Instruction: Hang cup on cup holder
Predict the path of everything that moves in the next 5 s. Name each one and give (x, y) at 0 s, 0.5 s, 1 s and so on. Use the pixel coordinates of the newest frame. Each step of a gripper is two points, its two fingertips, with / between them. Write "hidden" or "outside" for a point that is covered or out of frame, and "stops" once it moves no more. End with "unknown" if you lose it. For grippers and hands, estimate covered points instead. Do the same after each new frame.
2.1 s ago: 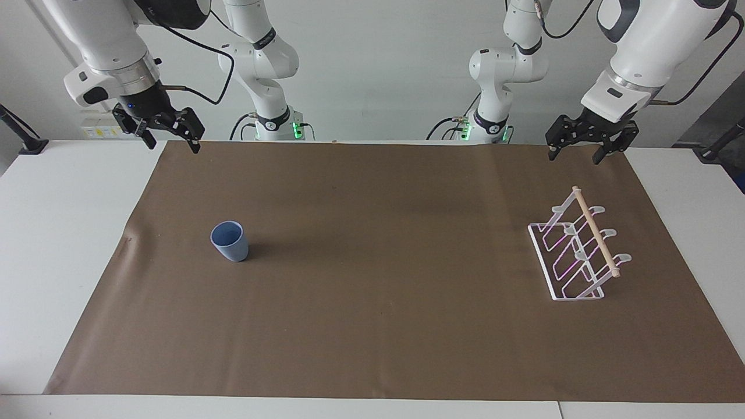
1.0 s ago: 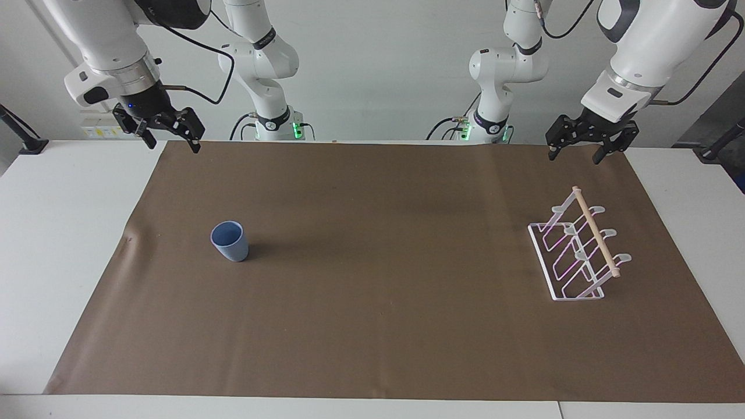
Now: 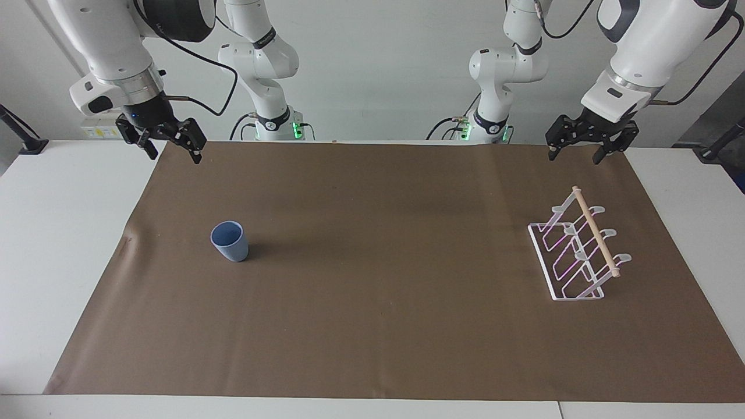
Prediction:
blue cup: (229, 241) (229, 241) (229, 241) (229, 241) (229, 241) (229, 241) (231, 237) (233, 230) (251, 221) (284, 201) (333, 162)
robot's left gripper: (554, 157)/(595, 160) (554, 157)/(595, 160) (554, 157)/(595, 160) (554, 157)/(595, 160) (554, 157)/(595, 160) (554, 157)/(595, 160) (554, 157)/(595, 160) (554, 157)/(595, 160) (554, 157)/(595, 160) (554, 157)/(595, 160) (527, 152)/(561, 154)
robot's right gripper: (156, 156)/(197, 160) (167, 182)/(206, 185) (185, 205)/(222, 205) (192, 231)/(227, 231) (191, 238)/(225, 237) (200, 240)/(226, 240) (214, 241)/(216, 241) (214, 232)/(215, 232) (252, 213)/(254, 212) (289, 187)/(290, 186) (324, 165)/(324, 163)

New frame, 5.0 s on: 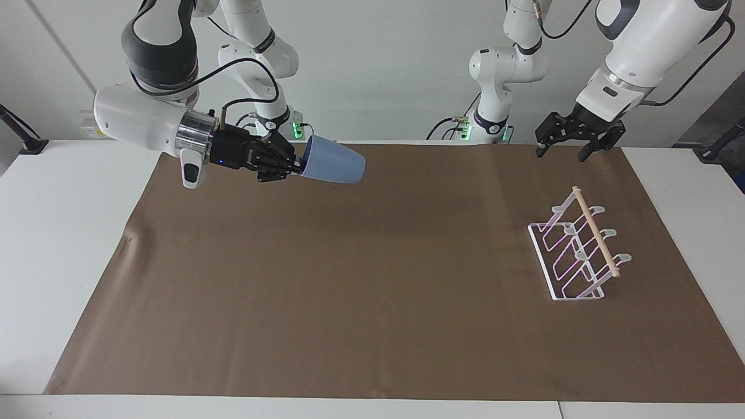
blue cup: (333, 162) (353, 147) (385, 145) (398, 148) (400, 149) (400, 149) (400, 149) (401, 150) (404, 154) (419, 172) (454, 196)
robot's left gripper: (527, 152)/(561, 154) (489, 149)/(502, 137) (463, 150)/(457, 125) (444, 168)/(434, 135) (420, 169)/(413, 134) (409, 166)/(403, 133) (408, 165)/(403, 138) (410, 167)/(405, 140) (415, 172)/(409, 146) (430, 191)/(425, 168) (466, 208)/(463, 187)
robot's right gripper: (324, 165)/(324, 163) (349, 158)/(349, 157) (372, 156)/(372, 155) (384, 157)/(384, 156) (384, 158)/(384, 157) (384, 157)/(384, 156) (383, 158)/(383, 157) (382, 160)/(383, 153) (378, 163)/(379, 154) (339, 178)/(343, 158) (297, 187)/(316, 170)

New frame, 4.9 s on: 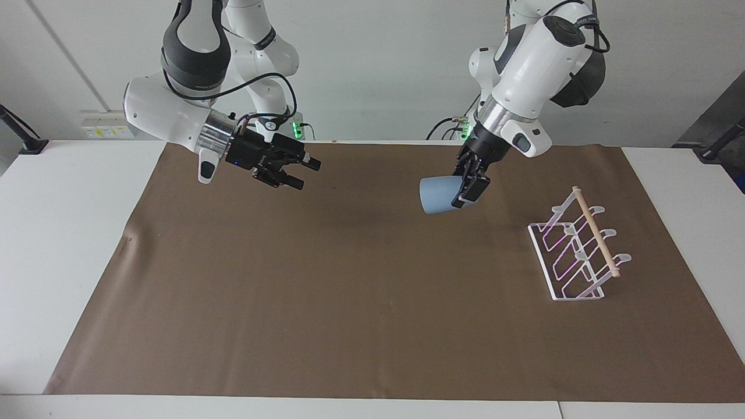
blue cup: (448, 193) (492, 213) (523, 222) (562, 236) (579, 247) (583, 254) (581, 255) (580, 255) (579, 255) (575, 260) (566, 271)
robot's left gripper: (458, 206)/(456, 185) (504, 224)/(502, 205) (546, 235)/(550, 217) (589, 246)/(596, 227) (589, 259)/(599, 239) (585, 263)/(597, 245) (581, 263)/(594, 245) stops
robot's right gripper: (303, 185)/(319, 167) (263, 202)/(293, 190) (215, 207)/(252, 201) (173, 188)/(212, 186) (150, 155)/(191, 157) (152, 152)/(192, 155) stops

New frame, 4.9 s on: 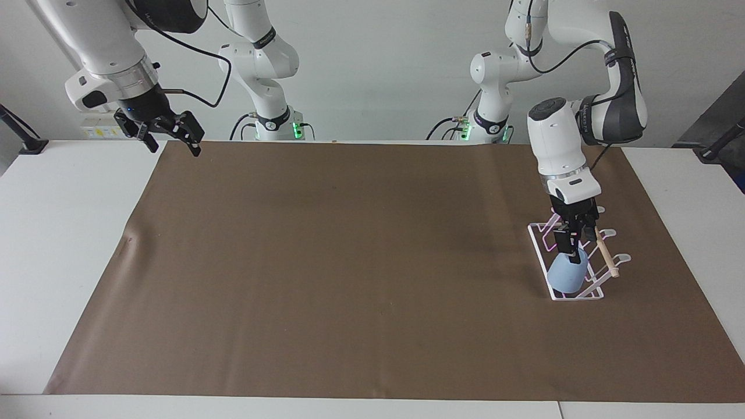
robot's left gripper: (579, 263)/(594, 242) (572, 260)/(589, 238) (505, 237)/(528, 216) (497, 200)/(521, 183) (514, 184)/(549, 175) (534, 154)/(575, 153) (549, 151)/(591, 154) (553, 153)/(594, 156) (556, 154)/(598, 157) stops
robot's right gripper: (157, 150)/(196, 153) (157, 147)/(197, 150) (158, 147)/(198, 149) (156, 144)/(197, 147) (149, 123)/(190, 126) (150, 124)/(191, 127) (152, 125)/(193, 127) (154, 147)/(194, 151) stops

